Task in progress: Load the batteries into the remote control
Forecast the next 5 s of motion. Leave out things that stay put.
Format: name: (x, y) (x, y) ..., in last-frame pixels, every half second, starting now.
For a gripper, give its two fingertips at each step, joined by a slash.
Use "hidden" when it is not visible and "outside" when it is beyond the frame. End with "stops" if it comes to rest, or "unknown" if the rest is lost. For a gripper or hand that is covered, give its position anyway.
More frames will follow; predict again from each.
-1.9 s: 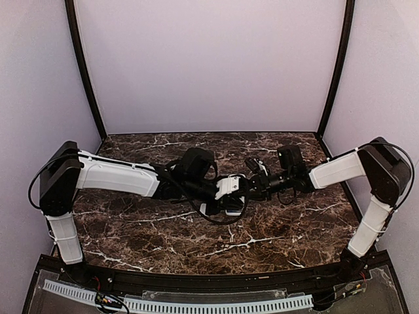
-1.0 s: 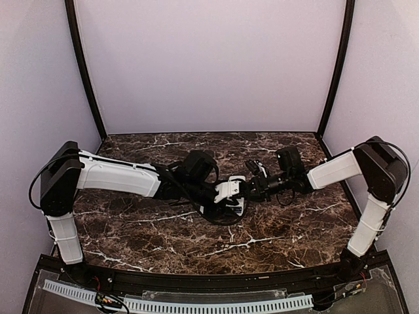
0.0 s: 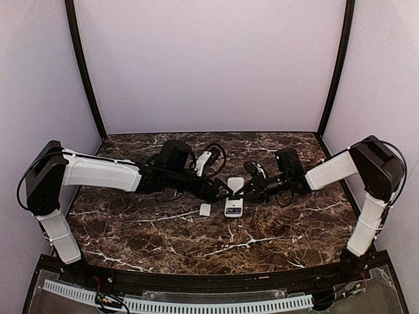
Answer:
white remote control: (234, 197) (233, 193) (234, 191) (233, 190) (234, 189) (235, 185) (237, 180) (235, 191) (229, 203) (230, 205) (233, 202)
dark purple battery: (234, 209) (231, 205) (231, 204) (231, 202) (231, 202) (233, 198) (233, 195) (227, 207) (219, 217) (218, 216) (221, 212)
robot's left gripper: (216, 186)/(232, 194) (223, 196)/(236, 198) (227, 201)/(239, 203) (228, 200)/(238, 202) (229, 200)/(234, 200) (230, 195)/(237, 197) (235, 189)/(237, 189) (230, 204)/(230, 204) (221, 213)/(221, 214) (219, 217)/(218, 218) (210, 202)/(212, 210)
robot's right gripper: (236, 196)/(237, 198) (235, 192)/(236, 193) (234, 190)/(235, 192) (234, 189)/(235, 191) (235, 188)/(236, 190) (237, 183)/(237, 185) (239, 178)/(239, 179) (245, 179)/(243, 182) (242, 198)/(241, 198) (238, 202)/(238, 202) (244, 197)/(244, 198)

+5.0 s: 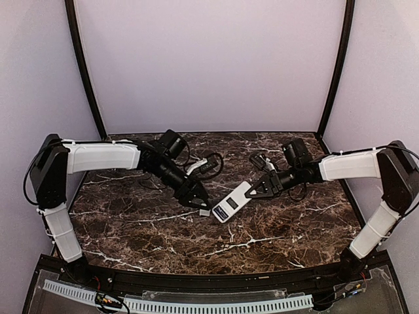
white remote control: (234, 202) (244, 198) (245, 200) (246, 204) (244, 207) (243, 207) (243, 207) (242, 209) (240, 211) stops
small white battery cover: (205, 209) (205, 209) (205, 209) (206, 208) (205, 208) (205, 208) (205, 209) (206, 214) (208, 220) (215, 216) (220, 214)
dark purple battery: (221, 211) (232, 206) (233, 207) (233, 211) (231, 213) (230, 213) (230, 213) (230, 214) (227, 216) stops
robot's left gripper: (208, 199)/(210, 209) (198, 190)/(198, 211) (207, 197)/(204, 215) (207, 203)/(205, 215) (203, 207)/(201, 221) (207, 196)/(205, 215) (205, 203)/(203, 216) (203, 209)/(202, 221) (205, 216)/(205, 227) (213, 211)/(215, 222) (217, 209)/(220, 221)
robot's right gripper: (246, 196)/(246, 197) (257, 194)/(258, 195) (257, 196)/(258, 198) (257, 199)/(258, 201) (255, 204)/(256, 206) (254, 204)/(255, 206) (254, 204)/(255, 206) (253, 206)/(254, 208) (251, 209)/(252, 211) stops

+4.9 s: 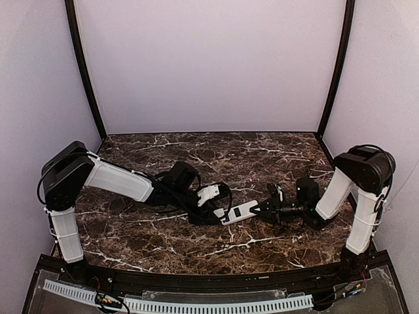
robot's left gripper: (217, 210)/(219, 221) (220, 209)/(223, 221) (221, 211)/(223, 223) (222, 211)/(224, 222) (222, 210)/(224, 222) (222, 210)/(225, 222) (224, 211)/(227, 228) (215, 212)/(219, 231) (217, 202)/(222, 216) (219, 205)/(224, 217) (222, 205)/(226, 216)

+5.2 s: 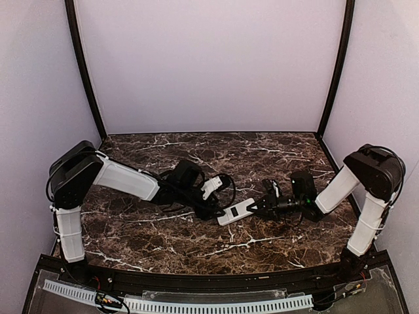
white remote control: (236, 211) (236, 212) (235, 212) (235, 212) (234, 211) (232, 210) (232, 210) (232, 211) (230, 213) (230, 211) (229, 205)
robot's left gripper: (217, 201)/(224, 213) (205, 212)/(213, 216) (210, 221)/(215, 222) (215, 221)/(219, 222) (216, 223)/(218, 223) (216, 225)/(218, 226) (208, 221)/(214, 223) (211, 217)/(217, 218) (217, 213)/(220, 213) (203, 195)/(215, 204) (197, 199)/(200, 222)
robot's right gripper: (248, 210)/(249, 211) (247, 210)/(248, 211) (246, 209)/(247, 211) (245, 210)/(246, 211) (245, 209)/(246, 210) (242, 207)/(243, 209) (243, 209)/(245, 210) (243, 209)/(244, 211) (241, 210)/(242, 212) (243, 211)/(244, 212) (241, 201)/(242, 202)

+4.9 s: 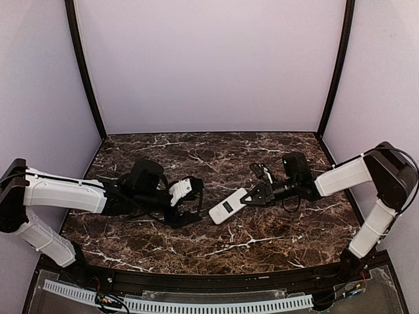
white remote control: (230, 205) (227, 203) (243, 189) (249, 190) (244, 194) (242, 194) (234, 191) (221, 184) (223, 182) (224, 180) (225, 178)
small white battery cover: (216, 216) (215, 215) (234, 200) (246, 200) (242, 203) (240, 203) (228, 202) (213, 195) (216, 193) (218, 192) (221, 197)
robot's left gripper: (196, 198)/(201, 219) (198, 200)/(199, 223) (189, 189)/(196, 210) (188, 186)/(196, 206) (187, 186)/(196, 206) (185, 183)/(197, 205) (190, 180)/(202, 204) (212, 183)/(224, 205) (218, 178)/(228, 194) (221, 179)/(230, 193) (228, 176)/(230, 189)
robot's right gripper: (242, 202)/(242, 202) (238, 199)/(239, 200) (248, 185)/(251, 184) (251, 186)/(254, 184) (245, 194)/(248, 191) (243, 195)/(246, 192) (238, 192)/(241, 190) (231, 181)/(234, 179) (229, 181)/(232, 180) (234, 174)/(243, 172) (242, 163)/(244, 155)

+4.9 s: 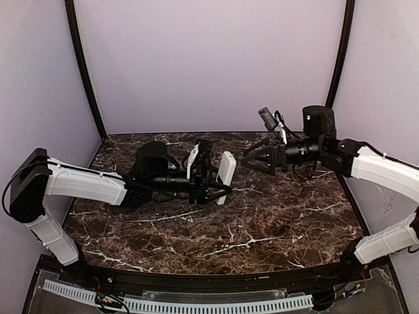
white remote control: (225, 178) (225, 178) (226, 178) (226, 179) (229, 182) (235, 192) (236, 204) (235, 218) (239, 223) (238, 225) (238, 228)
robot's left gripper: (228, 176)/(230, 189) (230, 178)/(231, 190) (231, 179)/(232, 191) (232, 179)/(232, 189) (229, 171)/(232, 188) (202, 162)/(212, 179) (177, 159)/(194, 171) (168, 158)/(186, 168) (166, 158)/(185, 169) stops
robot's right gripper: (242, 163)/(244, 155) (232, 169)/(231, 160) (227, 170)/(225, 164) (226, 167)/(224, 162) (229, 167)/(228, 163) (231, 175)/(234, 172) (221, 192)/(230, 186) (218, 216)/(226, 205) (222, 226)/(228, 214) (221, 227)/(227, 216) (217, 232)/(228, 215)

